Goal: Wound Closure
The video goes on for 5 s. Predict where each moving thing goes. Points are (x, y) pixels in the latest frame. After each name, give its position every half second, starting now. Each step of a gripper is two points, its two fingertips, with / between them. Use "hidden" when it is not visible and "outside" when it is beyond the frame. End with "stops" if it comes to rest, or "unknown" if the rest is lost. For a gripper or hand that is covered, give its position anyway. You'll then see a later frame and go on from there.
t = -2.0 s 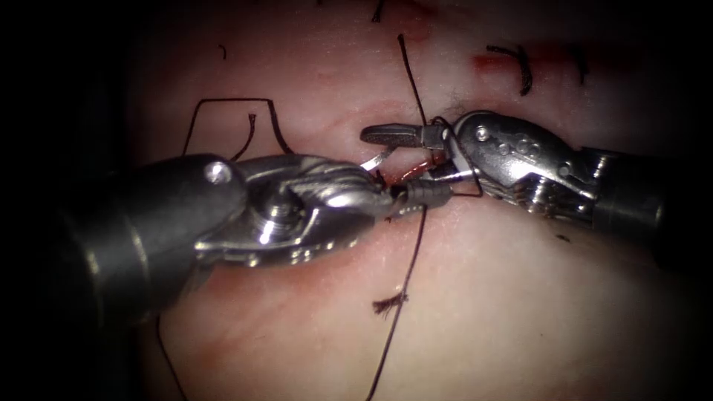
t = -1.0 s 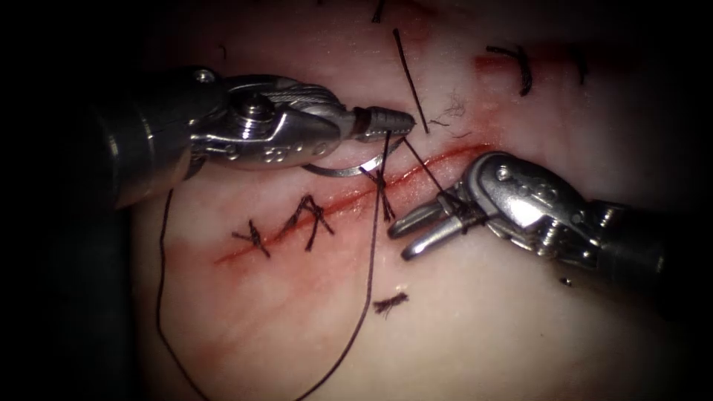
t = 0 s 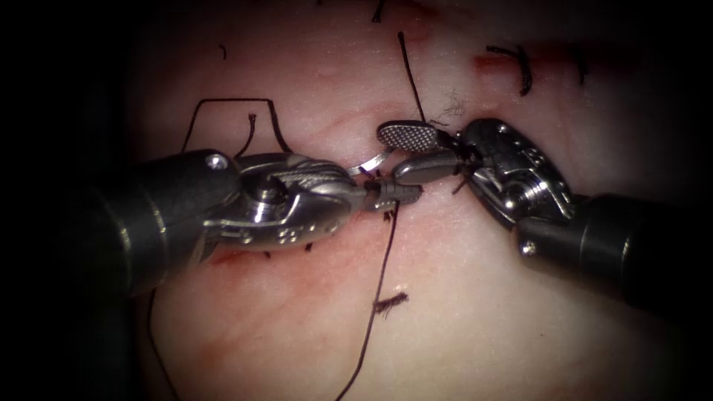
black suture thread: (300, 251) (305, 251) (310, 248) (314, 238) (313, 234) (312, 232) (314, 233) (312, 234) (311, 216) (311, 198) (314, 187)
curved metal needle: (324, 170) (326, 169) (327, 168) (329, 167) (329, 167) (329, 167) (329, 167) (329, 167) (325, 175) (322, 182) (322, 186)
left gripper: (421, 190)/(419, 197) (434, 194)/(432, 201) (445, 186)/(444, 193) (453, 162)/(453, 169) (447, 151)/(447, 160) (444, 147)/(444, 156) (448, 148)/(447, 157) (440, 137)/(440, 145) (421, 76)/(420, 84) (402, 15)/(401, 23) outside
right gripper: (378, 131)/(393, 175) (393, 124)/(402, 173) (410, 107)/(406, 156) (430, 74)/(401, 116) (411, 64)/(376, 106) (385, 65)/(374, 78) (389, 77)/(382, 89) (419, 91)/(412, 102) (442, 153)/(436, 163) (465, 214)/(460, 224) (466, 239)/(460, 251)

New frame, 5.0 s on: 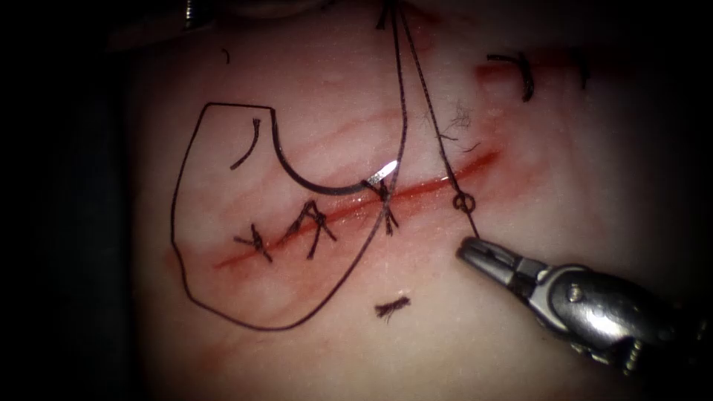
black suture thread: (314, 186) (315, 177) (315, 172) (313, 172) (305, 189) (298, 217) (299, 244) (305, 250) (307, 247) (308, 250) (305, 252)
left gripper: outside outside outside outside outside (472, 58)/(471, 75) (471, 165)/(470, 182) (454, 199)/(453, 212) (452, 168)/(451, 180) (451, 165)/(450, 176) (447, 171)/(446, 183)
right gripper: (466, 241)/(460, 252) (465, 249)/(459, 261) (460, 257)/(454, 269) (458, 274)/(451, 285) (480, 244)/(475, 255) (463, 177)/(460, 188) (406, 102)/(403, 114) (400, 96)/(399, 108) (436, 164)/(441, 175) (448, 228)/(465, 241) (445, 250)/(477, 265)

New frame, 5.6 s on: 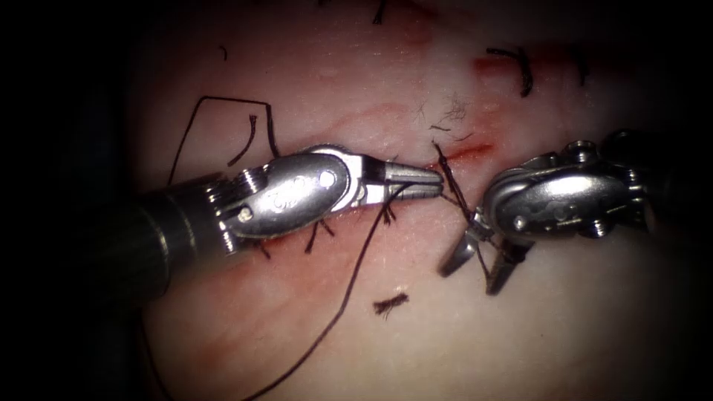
right gripper: (441, 274)/(491, 293) (451, 282)/(500, 296) (467, 282)/(512, 294) (481, 282)/(506, 289) (481, 280)/(496, 284) (471, 277)/(485, 283) (437, 278)/(495, 300) (476, 281)/(492, 285) (472, 279)/(486, 283) (469, 277)/(480, 281) (466, 275)/(474, 280)

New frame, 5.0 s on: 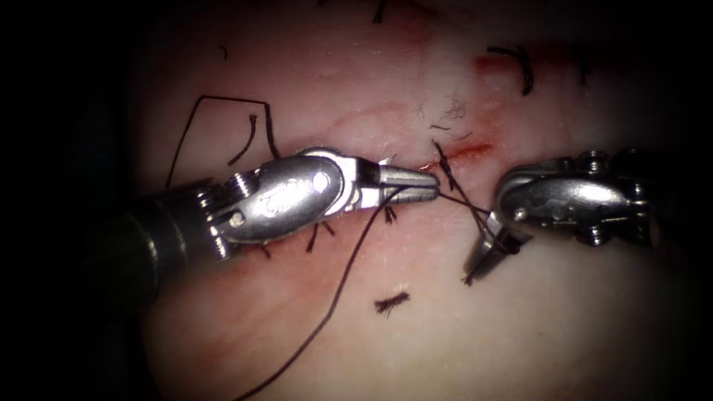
black suture thread: (301, 254) (312, 266) (308, 269) (308, 264) (309, 252) (309, 252) (307, 250) (305, 249) (304, 252) (304, 262) (308, 276)
left gripper: (438, 180)/(437, 194) (463, 227)/(461, 240) (447, 240)/(444, 253) (458, 213)/(456, 225) (460, 177)/(458, 188) (458, 179)/(456, 191) (454, 177)/(453, 190) (450, 174)/(449, 188) (452, 189)/(451, 202) (458, 234)/(456, 248) (467, 307)/(464, 319)
right gripper: (466, 275)/(474, 280) (464, 210)/(473, 218) (455, 241)/(464, 251) (446, 261)/(456, 271) (451, 277)/(494, 299) (454, 258)/(511, 267) (462, 259)/(496, 263) (465, 263)/(479, 266) (468, 247)/(480, 252) (469, 222)/(479, 230) (460, 191)/(470, 203)

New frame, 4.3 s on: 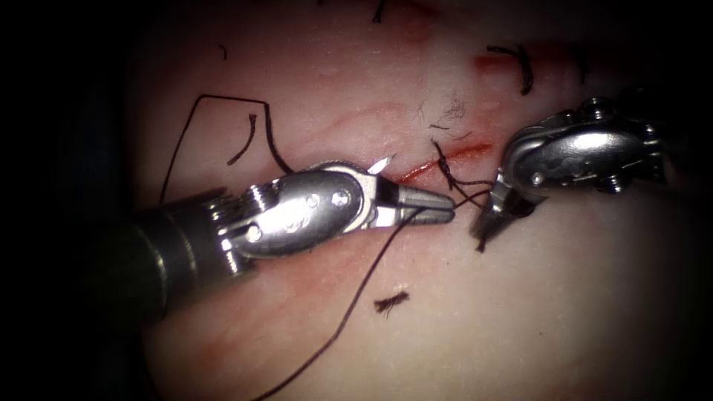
black suture thread: (303, 255) (306, 273) (311, 275) (317, 273) (317, 272) (317, 276) (318, 275) (314, 266) (310, 257) (294, 234) (297, 218)
left gripper: (455, 204)/(453, 217) (462, 280)/(460, 293) (477, 342)/(474, 350) (494, 400)/(490, 400) outside outside outside outside (516, 229)/(513, 248) (497, 119)/(494, 138) (447, 95)/(444, 109)
right gripper: (472, 233)/(482, 239) (465, 205)/(475, 215) (451, 168)/(460, 179) (435, 128)/(443, 139) (413, 117)/(422, 127) (400, 118)/(408, 128) (403, 120)/(410, 133) (406, 118)/(414, 135) (410, 115)/(418, 138) (360, 178)/(361, 192) (362, 166)/(362, 179)

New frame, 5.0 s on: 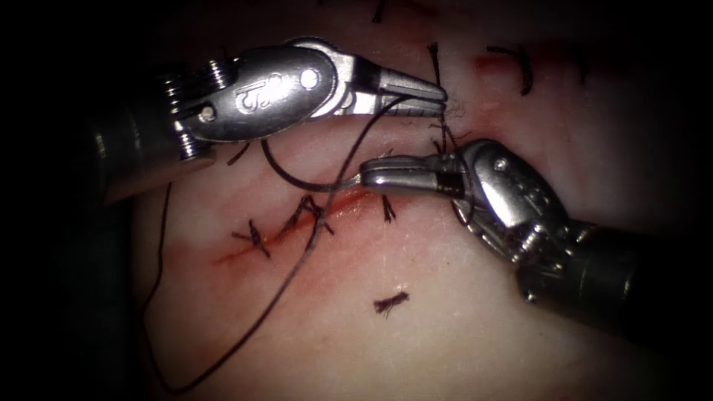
black suture thread: (297, 218) (290, 226) (296, 241) (300, 237) (303, 234) (304, 234) (304, 236) (303, 236) (294, 231) (291, 207) (294, 178)
left gripper: (447, 95)/(444, 109) (408, 130)/(407, 144) (448, 170)/(446, 184) (451, 159)/(449, 172) (454, 150)/(452, 163) (456, 151)/(453, 165) (456, 154)/(453, 168) (453, 155)/(451, 168) (430, 128)/(428, 141) (415, 68)/(413, 81) (413, 12)/(412, 25)
right gripper: (362, 166)/(362, 179) (405, 121)/(403, 135) (407, 105)/(403, 117) (426, 79)/(395, 103) (442, 57)/(389, 90) (437, 52)/(395, 80) (425, 59)/(409, 73) (425, 65)/(416, 76) (441, 99)/(434, 110) (456, 143)/(449, 154) (463, 174)/(457, 185)

